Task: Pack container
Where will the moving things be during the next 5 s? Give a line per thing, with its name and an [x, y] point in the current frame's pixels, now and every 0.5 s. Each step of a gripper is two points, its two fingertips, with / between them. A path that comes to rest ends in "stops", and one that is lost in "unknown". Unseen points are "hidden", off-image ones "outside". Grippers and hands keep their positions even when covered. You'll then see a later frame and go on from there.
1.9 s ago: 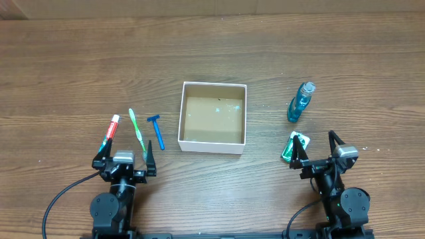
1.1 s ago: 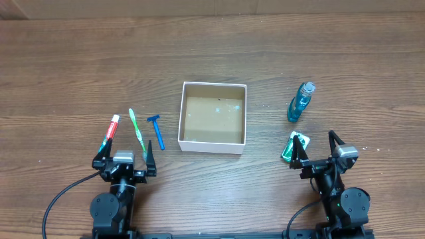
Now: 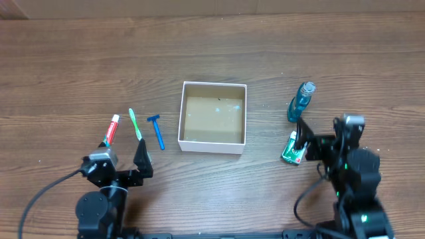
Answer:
blue mouthwash bottle: [300, 102] [300, 102] [300, 102] [300, 102] [300, 102] [300, 102] [288, 99] [212, 99] [201, 99] [201, 104] [201, 104]
robot's left gripper: [106, 144]/[142, 140] [103, 126]/[140, 117] [111, 127]/[147, 119] stops
robot's right gripper: [299, 117]/[334, 118] [298, 71]/[333, 77] [290, 85]/[322, 94] [290, 90]/[318, 99] [296, 93]/[311, 97] [298, 94]/[309, 97] [298, 81]/[310, 83] [210, 91]/[223, 90] [198, 93]/[209, 92] [194, 95]/[215, 93] [310, 63]/[343, 79]

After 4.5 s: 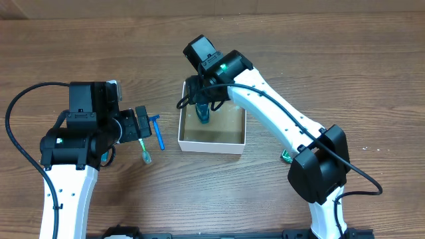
green soap packet: [296, 147] [296, 147] [296, 147] [296, 147] [299, 150] [299, 143] [236, 99] [229, 109] [226, 113] stops
robot's left gripper: [111, 127]/[147, 119] [111, 126]/[147, 117] [111, 126]/[147, 117] [113, 127]/[148, 119] [113, 127]/[148, 119] [113, 126]/[148, 118] [113, 126]/[148, 118] [113, 126]/[148, 118] [129, 130]/[163, 122] [147, 138]/[176, 129] [161, 135]/[164, 134]
robot's right gripper: [194, 95]/[215, 93] [310, 63]/[343, 79] [309, 113]/[341, 132] [287, 138]/[315, 153] [291, 148]/[307, 155] [293, 139]/[307, 144] [231, 100]/[247, 98] [218, 108]/[242, 104] [331, 81]/[366, 99] [332, 86]/[363, 105] [332, 86]/[363, 105]

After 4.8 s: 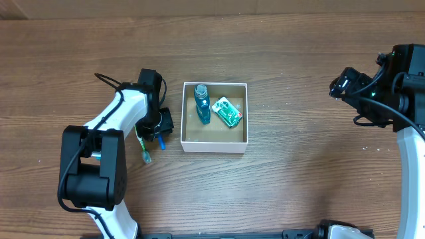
blue razor: [158, 131] hidden hidden hidden [208, 133] stops
green toothbrush: [139, 136] [139, 136] [139, 136] [139, 136] [139, 136] [139, 136] [144, 135] [183, 118] [224, 102] [220, 126] [221, 128]
robot's left gripper: [158, 136]/[167, 133] [160, 133]/[161, 133] [233, 113]/[233, 114] [201, 117]/[222, 134] [115, 108]/[154, 102] [131, 144]/[160, 133] [146, 142]/[149, 141] [149, 104]/[150, 104] [214, 114]/[214, 115] [197, 102]/[216, 116] [85, 115]/[121, 106]

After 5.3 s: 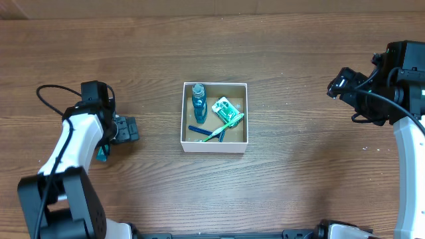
red and teal toothpaste tube: [108, 138] [112, 136] [143, 121] [174, 106] [204, 105] [215, 128] [214, 137] stops
robot's left gripper: [101, 143]/[132, 135] [102, 137]/[132, 132] [117, 135]/[121, 134] [122, 116]/[124, 115] [218, 101]/[219, 102] [209, 108]/[225, 124] [127, 67]/[167, 72] [107, 75]/[146, 70] [97, 153]/[138, 150] [108, 179]/[146, 175] [109, 179]/[146, 175]
robot's right gripper: [329, 87]/[361, 106] [329, 87]/[361, 106] [329, 87]/[361, 106] [329, 87]/[361, 106] [329, 87]/[361, 106] [330, 86]/[361, 105] [294, 67]/[331, 74] [295, 66]/[331, 73] [307, 124]/[342, 130] [307, 132]/[343, 139] [304, 131]/[342, 131]

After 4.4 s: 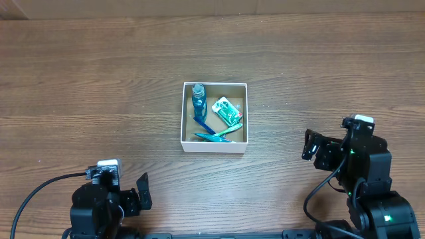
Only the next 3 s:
robot's left gripper: [108, 179]/[146, 175] [109, 179]/[146, 175] [109, 179]/[146, 175] [109, 179]/[146, 175] [109, 179]/[146, 175] [112, 161]/[149, 160] [120, 138]/[156, 143]
robot's right gripper: [308, 132]/[343, 139] [305, 132]/[343, 133] [303, 130]/[340, 126] [300, 135]/[335, 132] stops

